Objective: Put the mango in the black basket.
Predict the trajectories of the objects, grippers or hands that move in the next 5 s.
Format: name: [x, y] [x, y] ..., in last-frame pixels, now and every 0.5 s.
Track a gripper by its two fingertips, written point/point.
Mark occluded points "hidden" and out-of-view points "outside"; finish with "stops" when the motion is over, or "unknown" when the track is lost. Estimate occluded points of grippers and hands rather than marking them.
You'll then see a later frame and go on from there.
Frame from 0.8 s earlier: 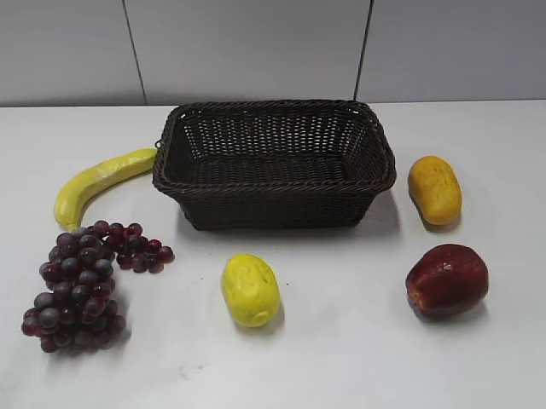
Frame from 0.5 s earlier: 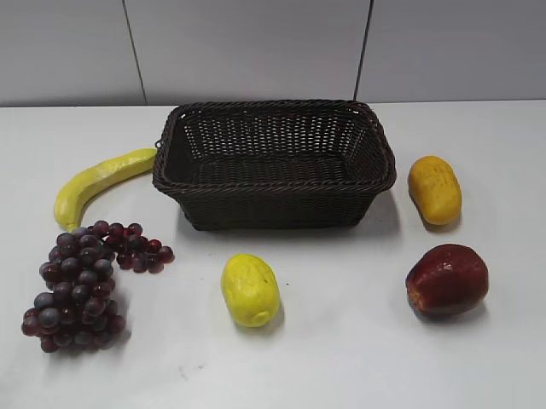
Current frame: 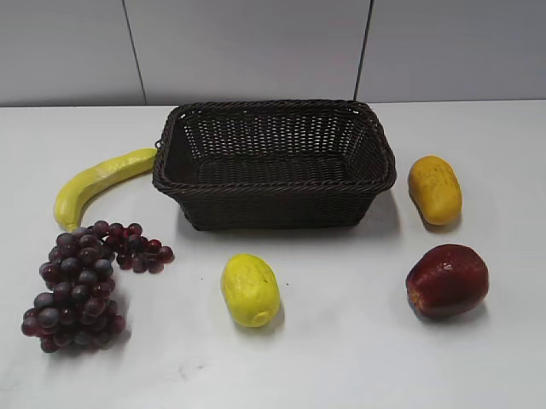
orange-yellow mango: [435, 190] [435, 190] [435, 190] [435, 190] [436, 191] [434, 159] [385, 117] [314, 146] [310, 165] [305, 164] [305, 164]
robot's right gripper: outside outside outside [454, 163]/[508, 157] [423, 189]/[468, 184] [424, 194]/[463, 189] [348, 96]/[387, 87] [301, 176]/[334, 162] [303, 159]/[342, 143] outside outside

